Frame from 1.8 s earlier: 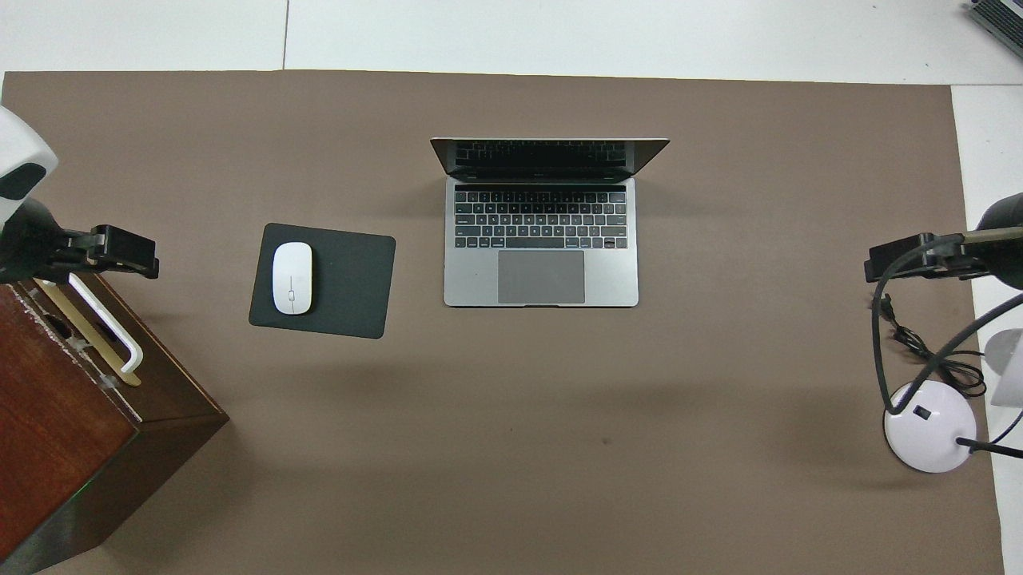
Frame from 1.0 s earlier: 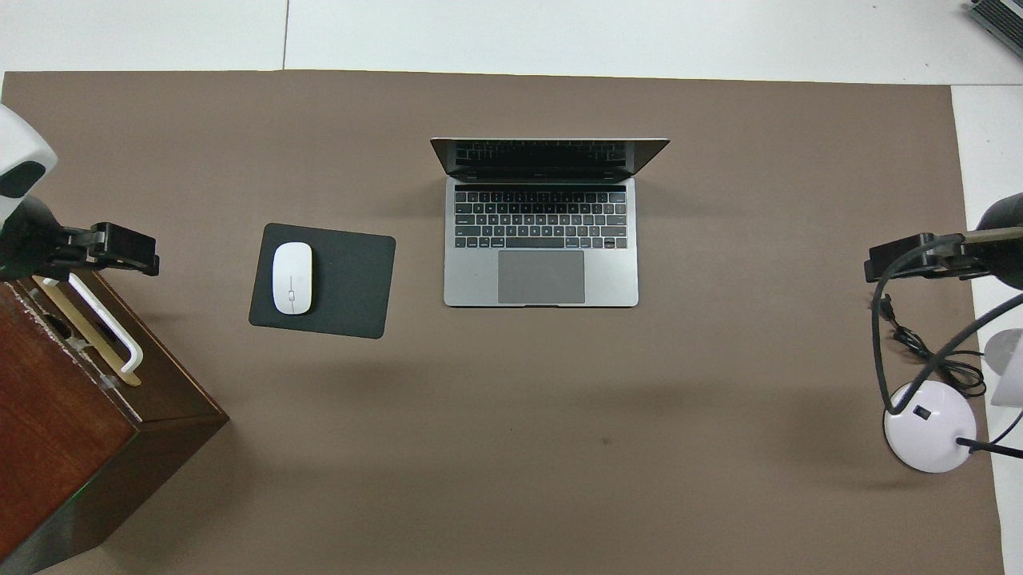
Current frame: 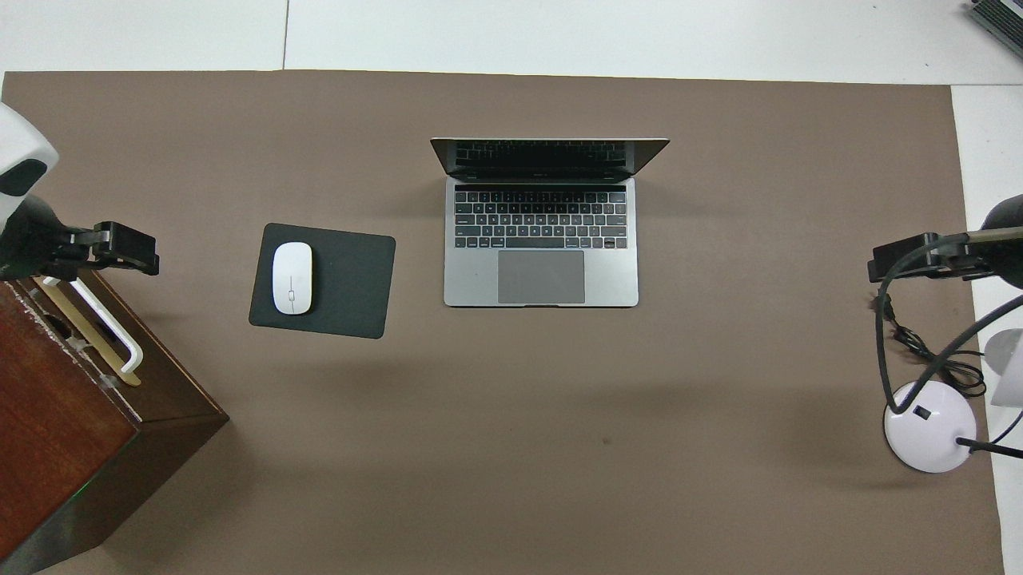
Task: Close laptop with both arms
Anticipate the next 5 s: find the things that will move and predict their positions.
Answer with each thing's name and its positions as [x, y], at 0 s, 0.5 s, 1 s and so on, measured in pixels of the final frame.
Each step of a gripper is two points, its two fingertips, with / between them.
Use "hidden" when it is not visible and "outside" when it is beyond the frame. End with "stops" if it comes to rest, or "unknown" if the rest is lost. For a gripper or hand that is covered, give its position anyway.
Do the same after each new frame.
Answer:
robot's left gripper: [149, 263]/[70, 270] [144, 270]/[116, 275] [145, 290]/[144, 290] [204, 281]/[204, 282] [255, 286]/[255, 286] [289, 263]/[289, 263] [326, 255]/[326, 256] [352, 250]/[352, 250] [408, 273]/[409, 274] [444, 264]/[445, 264] [461, 269]/[462, 270]
robot's right gripper: [963, 269]/[875, 271] [963, 269]/[875, 271] [963, 269]/[875, 271] [963, 269]/[875, 271] [920, 272]/[894, 273] [899, 269]/[898, 269] [868, 227]/[867, 227] [814, 180]/[814, 181] [755, 154]/[755, 155] [723, 124]/[722, 124] [692, 85]/[691, 85]

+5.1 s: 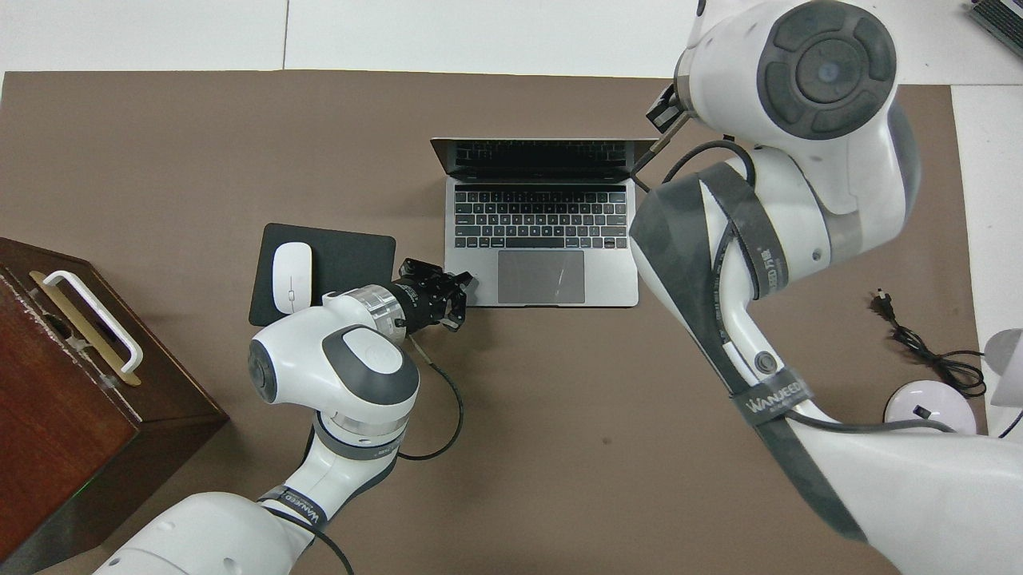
robot's right gripper: [686, 76]/[685, 77] [631, 69]/[630, 69] [599, 52]/[598, 53] [569, 65]/[569, 65] [553, 85]/[553, 85] [554, 121]/[553, 121] [550, 138]/[549, 139] [551, 154]/[550, 154] [550, 169]/[549, 169] [551, 187]/[550, 187] [552, 202]/[551, 202]

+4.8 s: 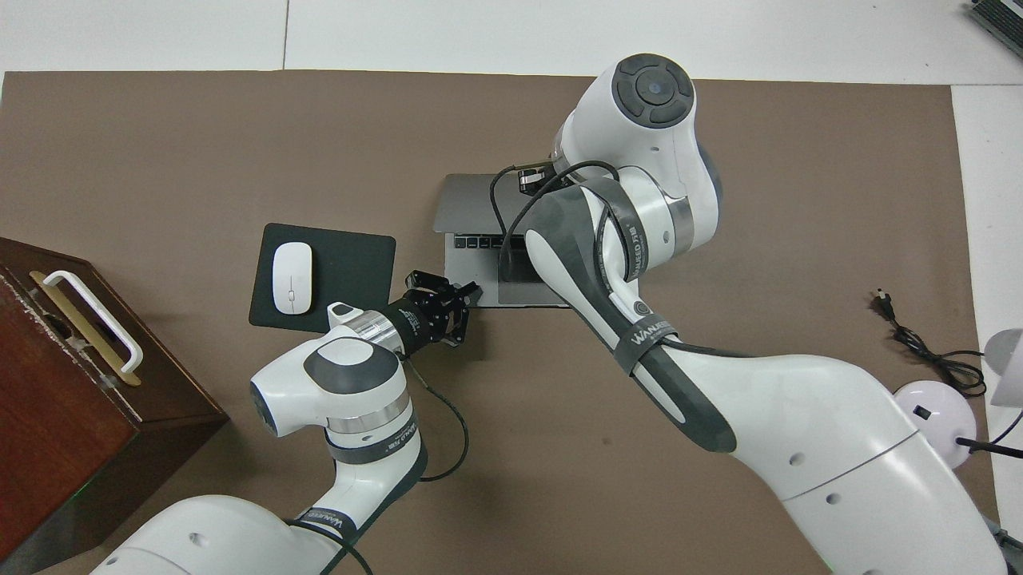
robot's left gripper: [472, 283]/[472, 283] [473, 284]/[473, 285] [472, 284]/[472, 285] [472, 285]/[472, 285] [471, 286]/[471, 286] [471, 286]/[471, 286] [471, 286]/[471, 286] [470, 286]/[471, 286] [470, 286]/[470, 286] [457, 282]/[457, 282] [451, 280]/[451, 280]
robot's right gripper: [551, 194]/[551, 194] [553, 209]/[552, 209] [553, 217]/[553, 217] [555, 223]/[555, 223] [557, 229]/[556, 229] [559, 234]/[558, 234] [561, 239]/[561, 239] [562, 240]/[562, 240] [576, 217]/[575, 217] [600, 191]/[600, 191] [636, 175]/[636, 175]

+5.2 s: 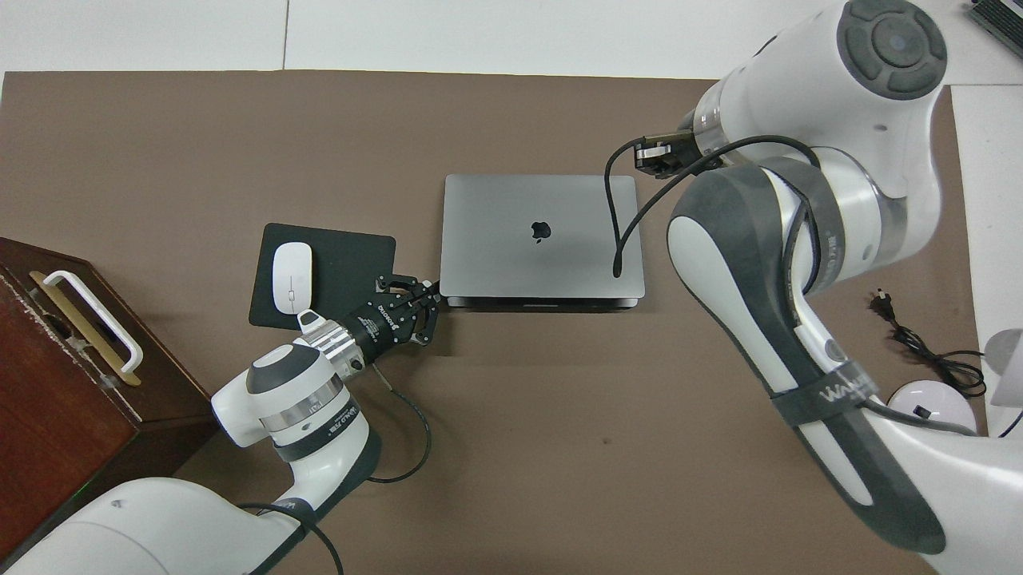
robot's left gripper: [443, 277]/[444, 278] [425, 273]/[426, 274] [406, 254]/[406, 254] [406, 226]/[406, 227] [392, 195]/[392, 196] [319, 153]/[319, 154] [236, 136]/[236, 137] [191, 174]/[191, 175] [98, 255]/[98, 255] [81, 312]/[71, 316] [127, 296]/[54, 323]
robot's right gripper: [661, 169]/[660, 170] [728, 162]/[728, 162] [796, 172]/[795, 172] [841, 193]/[840, 193] [873, 214]/[872, 214] [909, 236]/[903, 237] [939, 238]/[861, 247] [951, 244]/[860, 253] [943, 246]/[853, 255] [940, 247]/[850, 256] [931, 248]/[842, 259]

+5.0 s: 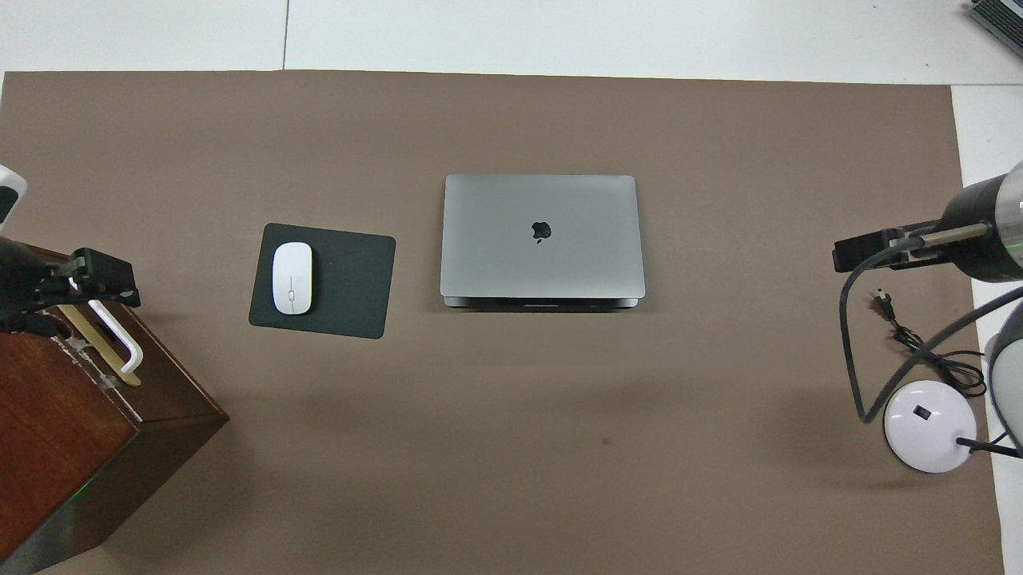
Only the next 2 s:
robot's left gripper: [129, 298]/[50, 325] [120, 272]/[38, 289] stops

